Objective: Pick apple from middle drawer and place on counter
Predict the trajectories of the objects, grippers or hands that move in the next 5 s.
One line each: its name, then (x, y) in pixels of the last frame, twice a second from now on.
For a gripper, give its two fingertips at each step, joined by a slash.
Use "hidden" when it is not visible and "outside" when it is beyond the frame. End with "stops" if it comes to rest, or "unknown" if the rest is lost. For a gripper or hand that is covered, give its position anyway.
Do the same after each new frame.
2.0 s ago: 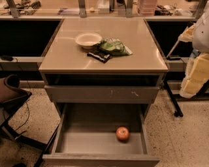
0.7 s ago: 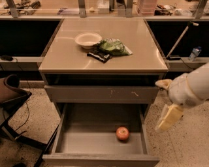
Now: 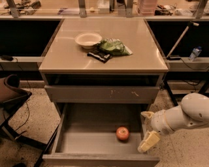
robot gripper: (139, 150)/(141, 113) (137, 149)/(140, 113) (131, 146)/(139, 113) (128, 143)/(140, 110) (128, 139)/(141, 107) (124, 145)/(136, 115) (122, 147)/(134, 118) (118, 144)/(131, 115) (114, 140)/(127, 113) (112, 143)/(124, 116) (112, 144)/(123, 119)

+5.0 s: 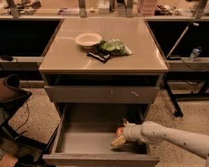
red apple: (122, 133) (122, 133) (122, 134) (121, 133) (120, 133) (120, 135) (120, 143) (123, 139) (125, 126) (126, 107) (130, 95)
robot gripper: (112, 144)/(123, 119) (112, 143)/(123, 120) (112, 140)/(121, 122) (112, 138)/(119, 124) (110, 136)/(116, 124) (108, 136)/(117, 125) (107, 144)/(118, 132) (110, 139)/(121, 128) (111, 123)/(123, 113) (111, 102)/(125, 93) (114, 87)/(129, 78)

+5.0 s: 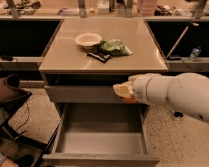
red apple: (130, 95) (132, 88) (138, 71) (141, 46) (143, 28) (143, 35) (145, 43) (147, 45) (148, 46) (148, 47) (148, 48)
robot gripper: (114, 87)/(129, 78) (117, 81)/(132, 73) (124, 66)/(139, 60) (129, 39)/(144, 35) (131, 20)/(146, 17) (132, 27)/(146, 24) (135, 36)/(149, 33) (137, 38)/(152, 35) (138, 39)/(153, 36) (137, 39)/(154, 36) (132, 39)/(157, 35)

